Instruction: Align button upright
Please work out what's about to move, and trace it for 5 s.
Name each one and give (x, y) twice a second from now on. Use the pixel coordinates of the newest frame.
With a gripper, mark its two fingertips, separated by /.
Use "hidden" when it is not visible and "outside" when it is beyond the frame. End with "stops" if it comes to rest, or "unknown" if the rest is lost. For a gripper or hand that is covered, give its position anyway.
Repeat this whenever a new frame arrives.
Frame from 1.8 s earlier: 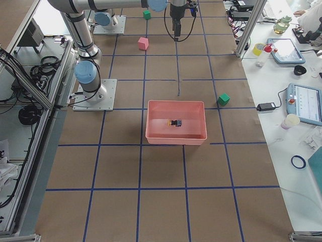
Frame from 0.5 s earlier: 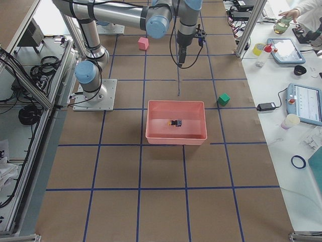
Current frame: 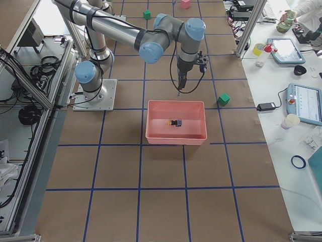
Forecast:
yellow-capped black push button: (175, 123) (175, 123) (175, 123) (175, 123) (175, 123) (175, 123) (175, 123) (175, 123) (175, 122) (175, 122) (178, 114)
robot's right gripper: (180, 76)/(180, 89) (179, 98)/(178, 112) (179, 108)/(178, 121) (178, 112)/(177, 125) (183, 118)/(182, 131) (185, 119)/(185, 132) (184, 119)/(184, 132) (180, 118)/(180, 130) (178, 117)/(177, 130) (176, 118)/(175, 128) (176, 120)/(176, 126)

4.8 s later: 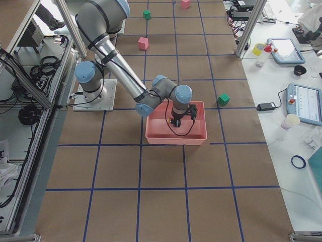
yellow-capped black push button: (175, 122) (183, 105) (191, 88) (196, 70) (188, 52) (184, 47) (180, 49) (178, 51) stops
robot's right gripper: (175, 120)/(175, 126) (180, 117)/(180, 123) (194, 96)/(195, 101) (196, 66)/(197, 71) (189, 48)/(190, 52) (182, 46)/(183, 50) (179, 48)/(181, 52) (178, 49)/(180, 53) (178, 49)/(179, 53) (177, 47)/(180, 54) (178, 42)/(183, 50)

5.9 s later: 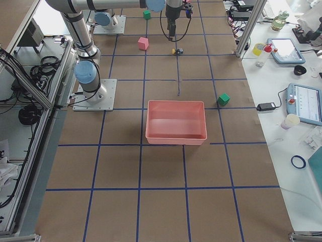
yellow-capped black push button: (178, 51) (178, 51) (178, 51) (178, 51) (178, 51) (178, 51) (178, 51) (178, 51) (178, 51) (180, 49) (182, 47)
robot's left gripper: outside outside outside outside (174, 9)/(175, 16) (171, 25)/(173, 32) (170, 39)/(172, 46) (171, 46)/(173, 53) (172, 49)/(173, 55) (174, 51)/(174, 54) (178, 46)/(179, 50)
robot's right gripper: (169, 30)/(170, 40) (171, 27)/(171, 36) (173, 27)/(172, 37) (176, 25)/(176, 35) (176, 25)/(176, 35) (175, 26)/(175, 36) (177, 26)/(177, 36) (177, 27)/(177, 37) stops

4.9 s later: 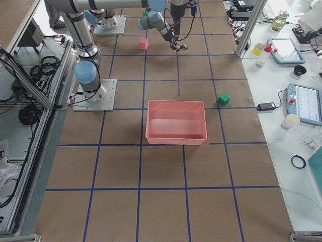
yellow-capped black push button: (183, 47) (181, 43) (179, 39) (178, 40) (178, 45) (179, 47) (179, 49) stops
robot's left gripper: (178, 47)/(178, 51) (182, 37)/(183, 41) (176, 36)/(179, 38) (174, 41)/(178, 42) (175, 44)/(180, 45) (176, 47)/(180, 48) (176, 48)/(181, 49) (176, 45)/(183, 46) (181, 23)/(192, 23) outside outside

